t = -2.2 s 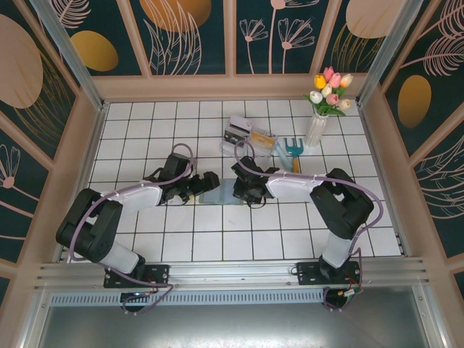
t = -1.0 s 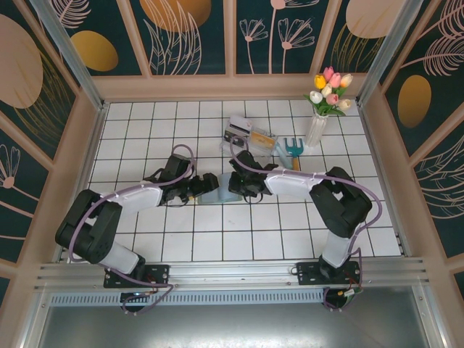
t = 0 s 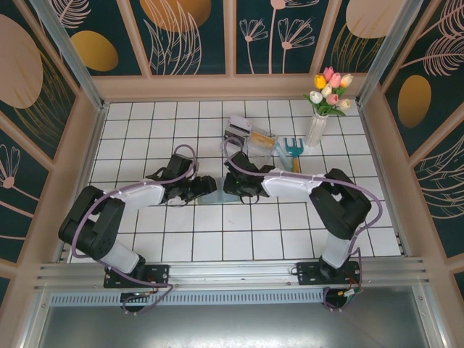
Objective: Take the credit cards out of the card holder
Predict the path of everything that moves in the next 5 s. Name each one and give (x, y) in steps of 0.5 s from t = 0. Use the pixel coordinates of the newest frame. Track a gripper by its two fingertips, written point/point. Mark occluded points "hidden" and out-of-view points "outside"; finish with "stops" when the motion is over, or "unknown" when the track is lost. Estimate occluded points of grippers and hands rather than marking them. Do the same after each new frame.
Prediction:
robot's left gripper: (203, 192)/(216, 186) (203, 193)/(217, 187) (208, 192)/(221, 185) (215, 187)/(226, 180) (221, 191)/(232, 184) (206, 176)/(217, 170) (199, 187)/(207, 182) (202, 194)/(211, 189) (204, 194)/(212, 189) (205, 193)/(213, 189) (208, 191)/(211, 189)
robot's right gripper: (226, 186)/(230, 187) (226, 192)/(230, 193) (224, 192)/(228, 193) (229, 186)/(233, 187) (237, 178)/(242, 180) (227, 175)/(231, 177) (218, 183)/(221, 185) (222, 186)/(226, 187) stops

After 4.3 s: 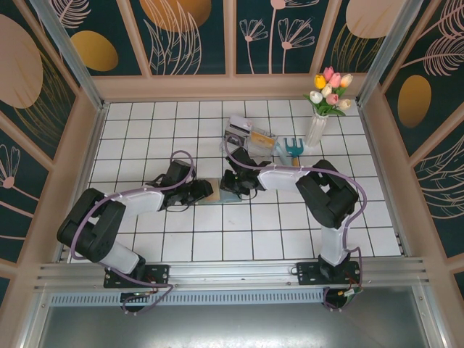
robot's left gripper: (204, 194)/(212, 189) (206, 192)/(212, 189) (208, 191)/(211, 189) (208, 183)/(212, 181) (204, 184)/(211, 182) (203, 189)/(211, 186) (204, 191)/(210, 188) (203, 190)/(209, 188) (203, 188)/(210, 186) (205, 188)/(209, 187) (209, 185)/(214, 184)

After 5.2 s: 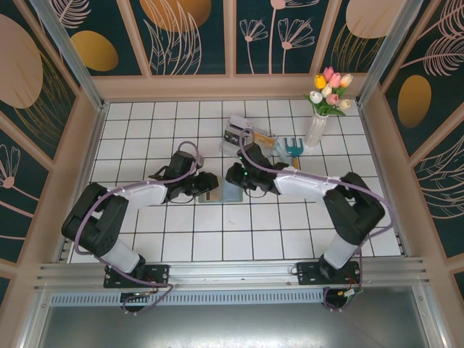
gold credit card with black stripe: (218, 188) (225, 188) (228, 189) (228, 189) (228, 189) (228, 189) (227, 188) (225, 186) (219, 186) (213, 188) (207, 184)
robot's left gripper: (214, 184)/(219, 182) (225, 187)/(232, 183) (217, 179)/(224, 176) (220, 185)/(225, 183) (219, 188)/(224, 186) (219, 190)/(224, 187) (221, 189)/(224, 188) (221, 185)/(221, 185) (214, 185)/(214, 185) (211, 188)/(211, 188) (203, 188)/(203, 188)
robot's right gripper: (227, 176)/(231, 177) (238, 168)/(246, 171) (233, 172)/(239, 175) (230, 181)/(235, 183) (230, 183)/(234, 185) (230, 183)/(234, 185) (230, 183)/(234, 185) (230, 183)/(234, 184) (231, 182)/(235, 184) (232, 169)/(237, 171) (228, 168)/(234, 170)

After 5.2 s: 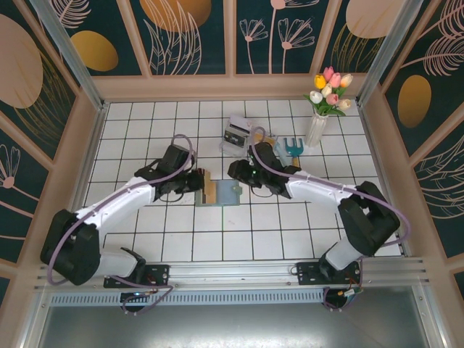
gold credit card with black stripe: (204, 181) (226, 144) (232, 130) (233, 134) (247, 126) (249, 130) (256, 135) (261, 138) (261, 139) (262, 140) hidden
robot's left gripper: (203, 180)/(204, 180) (221, 144)/(221, 144) (226, 132)/(226, 132) (225, 135)/(225, 135) (203, 140)/(213, 129) (181, 141)/(199, 133) (178, 144)/(198, 137) (180, 150)/(200, 144) (182, 153)/(202, 147) stops
robot's right gripper: (229, 170)/(238, 173) (241, 143)/(247, 148) (241, 135)/(241, 137) (240, 137)/(240, 137) (252, 130)/(252, 130) (254, 131)/(254, 130) (256, 131)/(256, 131) (272, 135)/(272, 135) (267, 133)/(267, 133) (263, 135)/(264, 133) (262, 132)/(263, 128)

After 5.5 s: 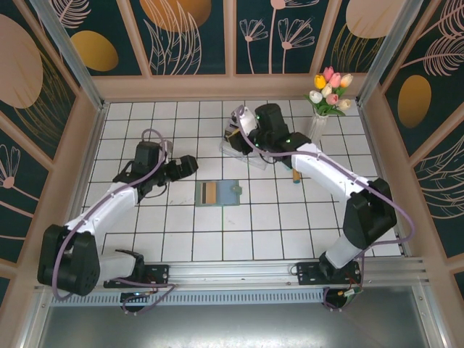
robot's left gripper: (176, 170)/(195, 162) (179, 187)/(195, 178) (186, 191)/(201, 182) (192, 198)/(206, 190) (193, 196)/(202, 191) (200, 191)/(204, 188) stops
robot's right gripper: (229, 137)/(232, 134) (223, 163)/(232, 163) (210, 179)/(220, 182) (207, 183)/(214, 186) (211, 188)/(216, 190) (213, 191)/(217, 192) (213, 191)/(216, 193) (212, 192)/(215, 193) (214, 192)/(215, 193) (217, 192)/(217, 192) (218, 192)/(219, 193)

